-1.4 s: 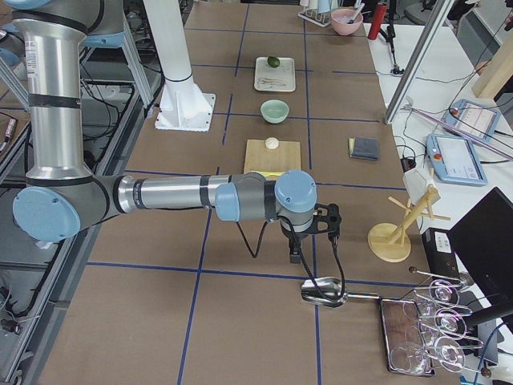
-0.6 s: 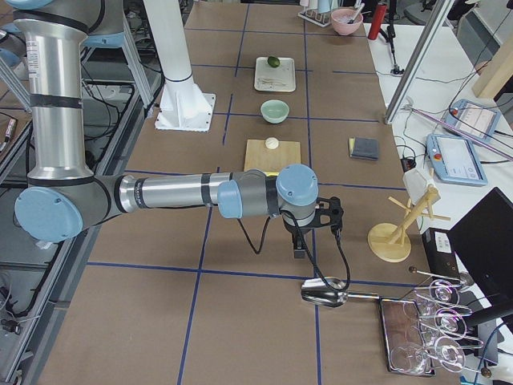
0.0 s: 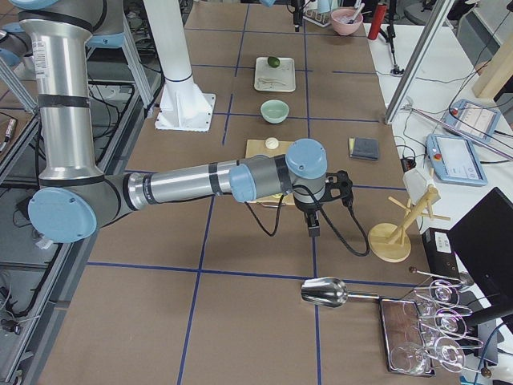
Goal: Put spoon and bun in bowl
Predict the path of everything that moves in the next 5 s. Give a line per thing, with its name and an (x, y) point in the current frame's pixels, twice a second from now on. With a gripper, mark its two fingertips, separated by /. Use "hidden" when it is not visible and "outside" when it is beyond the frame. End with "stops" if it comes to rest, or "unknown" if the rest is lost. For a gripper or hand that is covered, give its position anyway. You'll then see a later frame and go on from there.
white ceramic spoon: (271, 81) (271, 81) (271, 81) (271, 81) (271, 81) (271, 81) hidden hidden hidden hidden (283, 111)
right gripper (near arm): (314, 237)/(314, 233) (312, 218)/(312, 215) (310, 200)/(310, 197) (308, 189)/(308, 186) (308, 188)/(308, 185) (306, 185)/(306, 182) (300, 173)/(300, 170) (294, 162)/(294, 159) (286, 153)/(286, 149) (279, 150)/(279, 146) (272, 149)/(272, 143)
left gripper (far arm): (297, 32)/(297, 30) (290, 52)/(290, 49) (283, 72)/(283, 69) (279, 83)/(279, 80) (278, 83)/(278, 80) (278, 83)/(278, 80) (282, 83)/(282, 80) (287, 82)/(287, 79) (283, 95)/(283, 92) (290, 96)/(289, 93) (299, 94)/(298, 91)

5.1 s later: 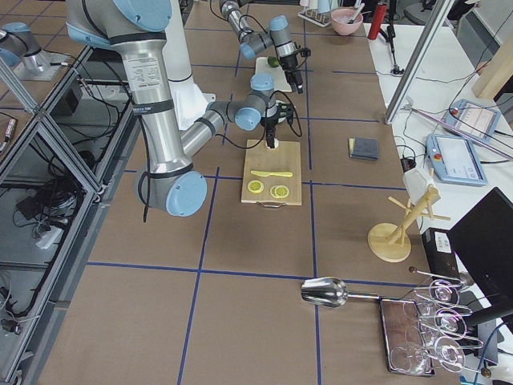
white round bun: (272, 143) (272, 142) (272, 141) (272, 140) (276, 127) (277, 116) (277, 106) (276, 100) (273, 105) (271, 108) (270, 108)
right gripper (near arm): (271, 148)/(271, 143) (271, 147)/(271, 141) (272, 145)/(272, 140) (272, 144)/(272, 139) (276, 130)/(276, 125) (277, 120)/(277, 115) (276, 112)/(276, 106) (276, 105)/(276, 100) (276, 107)/(276, 102) (280, 111)/(280, 106) (287, 117)/(287, 113)
left gripper (far arm): (301, 94)/(300, 91) (306, 81)/(305, 78) (312, 69)/(311, 66) (318, 57)/(317, 54) (322, 38)/(321, 35) outside outside outside outside outside outside

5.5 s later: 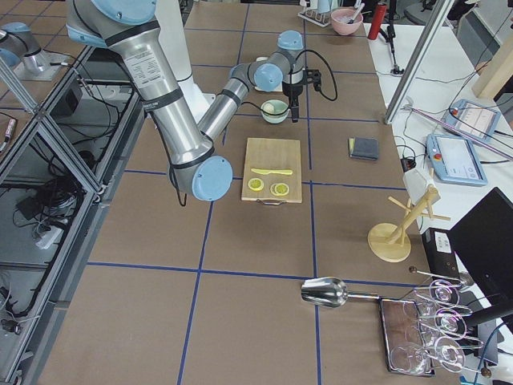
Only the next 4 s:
right gripper (near arm): (295, 123)/(295, 120) (305, 174)/(304, 171) (316, 226)/(313, 223) (315, 257)/(312, 254) (312, 274)/(309, 271) (310, 279)/(308, 275) (308, 284)/(307, 280) stops

